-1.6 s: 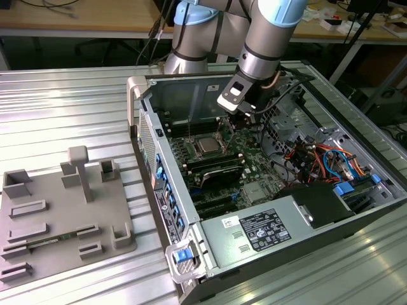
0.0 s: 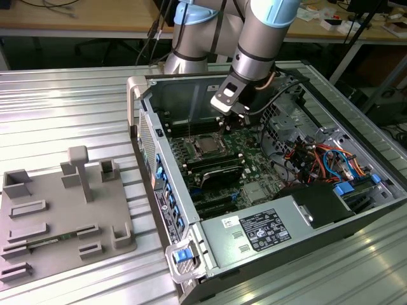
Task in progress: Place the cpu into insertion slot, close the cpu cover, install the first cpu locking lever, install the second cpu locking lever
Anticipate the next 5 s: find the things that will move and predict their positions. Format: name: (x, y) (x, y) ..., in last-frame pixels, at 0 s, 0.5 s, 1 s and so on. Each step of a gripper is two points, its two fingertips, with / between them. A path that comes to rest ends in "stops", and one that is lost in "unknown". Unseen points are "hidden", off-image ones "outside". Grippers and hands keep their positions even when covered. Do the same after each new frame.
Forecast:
thin metal cpu locking lever: (224, 140) (223, 141) (221, 141) (220, 142) (219, 142) (218, 142) (217, 143) (216, 144) (215, 145) (214, 146) (213, 148)
gripper: (228, 130)/(227, 130) (225, 130)/(225, 130) (223, 131)/(222, 131) (219, 132)/(219, 132) (217, 132)/(216, 132) (214, 133)/(214, 133) (213, 133)/(213, 133) (212, 134)/(212, 134) (208, 136)/(207, 136) (204, 138)/(204, 138) (203, 140)/(203, 140)

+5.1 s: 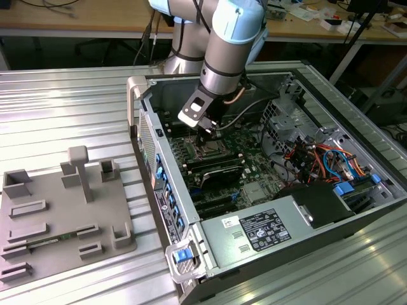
gripper: (203, 141)/(202, 141) (202, 141)/(202, 141) (202, 140)/(202, 140) (204, 139)/(204, 139) (207, 139)/(207, 138) (207, 139)/(207, 138) (207, 138)/(207, 138) stops

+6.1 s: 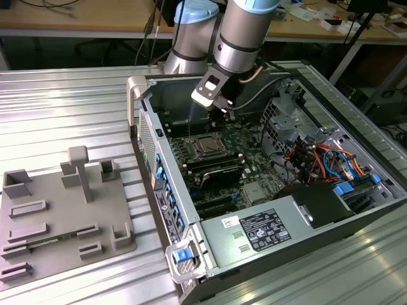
gripper: (213, 127)/(213, 127) (214, 124)/(214, 124) (214, 124)/(214, 124) (214, 124)/(214, 124) (213, 124)/(213, 124) (209, 125)/(209, 125) (206, 125)/(206, 125) (206, 125)/(206, 125) (203, 126)/(203, 126) (195, 127)/(195, 127) (193, 128)/(193, 127)

